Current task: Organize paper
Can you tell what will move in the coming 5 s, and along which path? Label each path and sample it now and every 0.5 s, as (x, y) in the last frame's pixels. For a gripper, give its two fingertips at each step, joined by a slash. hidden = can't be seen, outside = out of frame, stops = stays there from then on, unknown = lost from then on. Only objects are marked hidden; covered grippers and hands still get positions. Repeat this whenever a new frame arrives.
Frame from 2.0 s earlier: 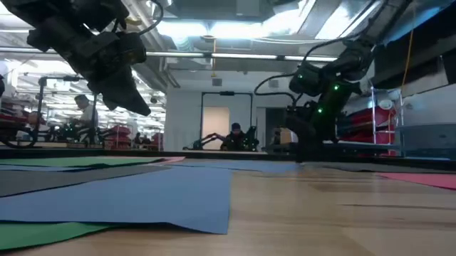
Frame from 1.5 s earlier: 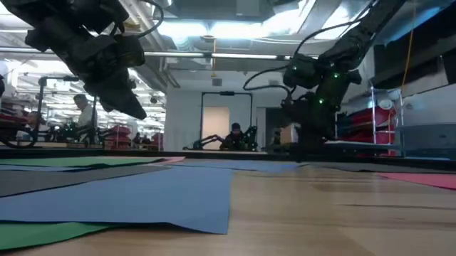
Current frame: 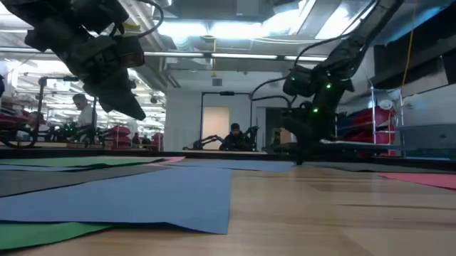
blue paper sheet: (232, 165) (231, 165) (232, 165) (240, 165) (246, 165) stops
right gripper: (297, 165)/(301, 165) (277, 155)/(281, 156) (274, 161)/(278, 162) (285, 162)/(289, 162) (293, 155)/(297, 155) (307, 167)/(310, 168) (310, 171)/(313, 171) stops

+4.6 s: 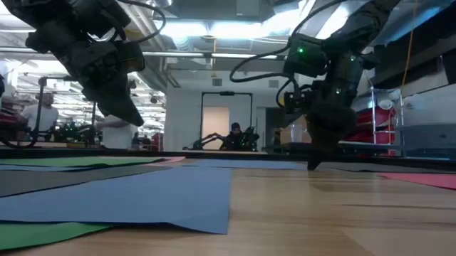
left gripper: (139, 127)/(142, 123) (139, 127)/(142, 123) (139, 127)/(142, 123) (139, 127)/(142, 123) (139, 127)/(142, 123) (139, 127)/(142, 123) (135, 130)/(139, 127) (131, 132)/(135, 130) (121, 140)/(125, 138) (103, 163)/(108, 160) (94, 169)/(99, 166)
right gripper: (309, 170)/(313, 170) (313, 169)/(316, 169) (313, 168)/(316, 168) (307, 165)/(311, 165) (301, 159)/(305, 160) (296, 156)/(300, 157) (276, 141)/(279, 143) (268, 132)/(272, 135) (258, 111)/(261, 115) (242, 117)/(247, 122) (212, 129)/(217, 135)

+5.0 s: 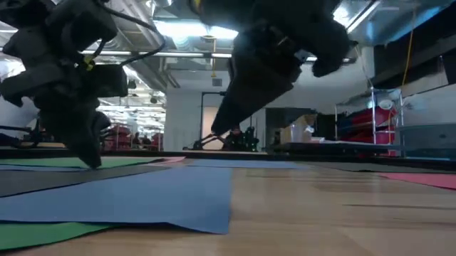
blue paper sheet: (132, 194) (133, 196) (133, 196) (132, 194) (130, 188) (121, 167) (116, 155) (122, 161) (129, 167) (136, 173) (135, 177)
right gripper: (212, 129)/(217, 135) (222, 144)/(248, 156) (173, 190)/(183, 228) (174, 196)/(179, 238) (186, 190)/(193, 223) (180, 164)/(190, 182) (189, 160)/(200, 172) (206, 174)/(218, 187) (203, 184)/(214, 197) (200, 193)/(210, 207) (185, 192)/(195, 206)

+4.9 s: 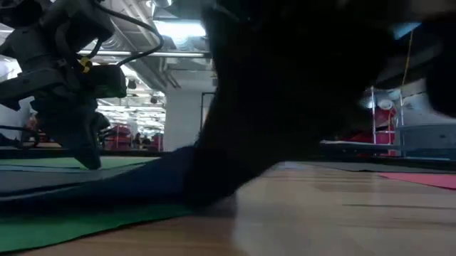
blue paper sheet: (135, 178) (133, 163) (119, 120) (118, 130) (139, 187) (142, 194) (142, 193) (142, 197) (141, 201) (140, 201) (142, 197)
left gripper: (93, 170)/(99, 167) (93, 170)/(99, 167) (92, 169)/(98, 166) (86, 170)/(92, 167) (84, 171)/(90, 168) (84, 171)/(90, 168) (85, 169)/(91, 167) (85, 170)/(91, 168) (84, 176)/(90, 173) (83, 177)/(90, 174) (84, 173)/(90, 170)
right gripper: (186, 192)/(196, 206) (178, 188)/(186, 201) (184, 131)/(193, 142) (234, 74)/(242, 82) (234, 56)/(244, 63) (188, 145)/(209, 157) (193, 211)/(214, 228) (202, 207)/(219, 219) (188, 220)/(205, 233) (185, 226)/(206, 239) (201, 231)/(222, 249)

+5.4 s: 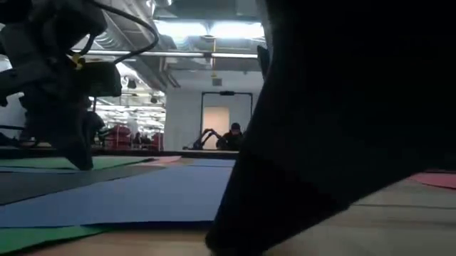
blue paper sheet: (144, 194) (141, 189) (130, 172) (139, 166) (132, 156) (128, 144) (119, 132) (110, 82) (135, 75) (175, 64) (212, 60)
left gripper: (84, 170)/(90, 167) (85, 169)/(91, 166) (84, 169)/(91, 167) (84, 171)/(90, 168) (84, 171)/(90, 168) (84, 171)/(90, 168) (75, 165)/(81, 163) (57, 155)/(63, 152) (46, 146)/(53, 143) (43, 142)/(51, 139) (44, 140)/(51, 137)
right gripper: (212, 235)/(234, 255) (214, 212)/(232, 233) (215, 196)/(229, 213) (222, 191)/(232, 203) (162, 169)/(177, 181) (164, 179)/(174, 191) (163, 166)/(173, 176) (178, 94)/(187, 102) (238, 41)/(246, 48) (262, 0)/(269, 0) outside

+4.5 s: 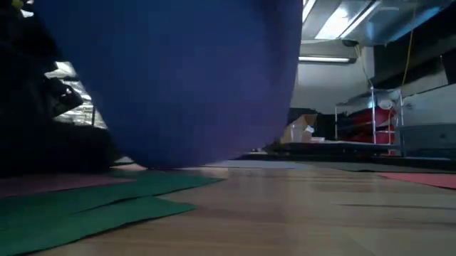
blue paper sheet: (175, 64) (212, 60) (218, 62) (222, 66) (219, 73) (226, 89) (245, 115) (253, 136) (286, 159) (338, 156) (331, 150)
left gripper: (43, 142)/(51, 139) (44, 140)/(51, 137) (45, 148)/(52, 144) (47, 153)/(54, 150) (52, 152)/(59, 149) (55, 151)/(62, 148) (56, 151)/(64, 148) (57, 151)/(64, 148) (57, 151)/(64, 148) (62, 150)/(69, 147) (63, 150)/(70, 146)
right gripper: (262, 0)/(269, 0) outside outside outside outside (236, 33)/(240, 38) (259, 80)/(264, 86) (267, 114)/(272, 119) (334, 142)/(339, 147) (373, 134)/(377, 139) (328, 134)/(332, 138)

